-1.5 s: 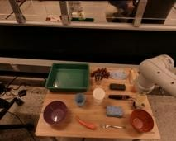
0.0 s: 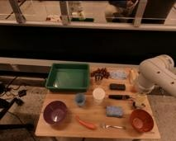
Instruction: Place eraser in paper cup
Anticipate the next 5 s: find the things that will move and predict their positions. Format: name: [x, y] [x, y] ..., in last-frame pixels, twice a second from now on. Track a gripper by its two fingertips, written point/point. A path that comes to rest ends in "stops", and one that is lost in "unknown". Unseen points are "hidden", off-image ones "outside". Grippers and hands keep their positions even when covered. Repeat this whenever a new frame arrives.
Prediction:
robot's right gripper: [137, 103]/[132, 83] [137, 103]/[132, 83] [137, 103]/[132, 83] [134, 101]/[128, 81] [128, 98]/[122, 79] [124, 94]/[119, 77] [122, 93]/[117, 76] [120, 91]/[116, 75] [120, 90]/[116, 75] [120, 90]/[116, 76] [120, 90]/[117, 76]

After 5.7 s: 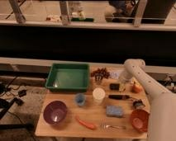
black eraser: [117, 87] [120, 84] [122, 82] [123, 80] [117, 83] [112, 86] [104, 89] [95, 93] [93, 95] [95, 94] [97, 93]
robot's right gripper: [119, 88]/[117, 81] [119, 85]/[118, 84] [121, 82]/[121, 82] [127, 79]/[127, 78] [126, 83]/[125, 82] [114, 84]/[114, 83] [106, 88]/[105, 87] [97, 92]/[96, 91] [96, 92]/[95, 91] [98, 91]/[98, 90] [99, 90]/[98, 89]

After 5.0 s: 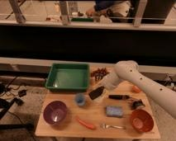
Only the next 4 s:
robot's right gripper: [99, 90]/[98, 89] [99, 91]/[97, 88] [100, 93]/[96, 86] [100, 93]/[95, 86] [100, 93]/[95, 86] [100, 93]/[95, 86] [100, 93]/[95, 86] [101, 94]/[94, 85] [104, 97]/[93, 81]

